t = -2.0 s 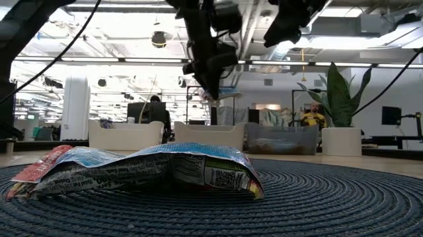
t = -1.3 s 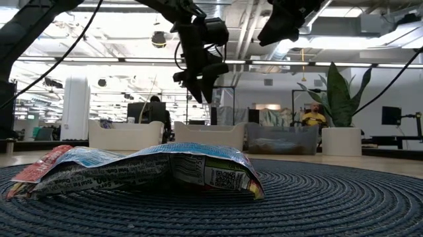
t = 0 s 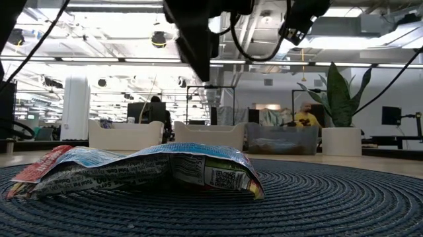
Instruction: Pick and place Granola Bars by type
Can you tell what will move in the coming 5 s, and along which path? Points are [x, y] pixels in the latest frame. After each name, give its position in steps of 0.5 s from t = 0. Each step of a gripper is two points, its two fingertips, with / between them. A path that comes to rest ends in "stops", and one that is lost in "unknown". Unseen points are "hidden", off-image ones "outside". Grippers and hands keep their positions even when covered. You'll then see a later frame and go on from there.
blue granola bar with red ends: [137, 172] [137, 172] [139, 171] [156, 171] [183, 145] [221, 80] [212, 93] [208, 98] hidden hidden hidden
robot's left gripper: [205, 78]/[202, 59] [161, 66]/[136, 25] [125, 158]/[95, 150] [136, 186]/[116, 187] [142, 157]/[140, 156] [211, 82]/[212, 81] [203, 97]/[205, 96] [201, 101]/[202, 101] [197, 102]/[204, 99] [213, 39]/[219, 32] [205, 0]/outside
robot's right gripper: [292, 12]/[285, 25] [293, 13]/[286, 25] [293, 13]/[286, 25] [295, 14]/[289, 27] [295, 15]/[289, 27] [283, 17]/[277, 28] [259, 38]/[260, 43] [260, 46]/[263, 51] [260, 46]/[263, 51] [288, 13]/[286, 23] [318, 1]/[314, 13]

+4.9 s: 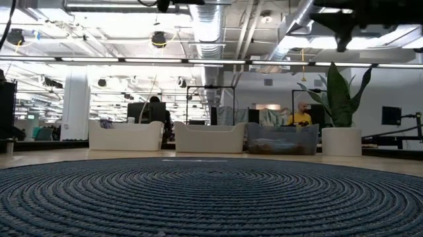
robot's left gripper: [205, 3]/outside outside outside outside outside outside [101, 3]/outside [85, 20]/[63, 3] [83, 39]/[61, 24] stops
robot's right gripper: [311, 2]/[308, 13] [337, 8]/[331, 20] [335, 32]/[330, 43] [336, 56]/[331, 65] stops

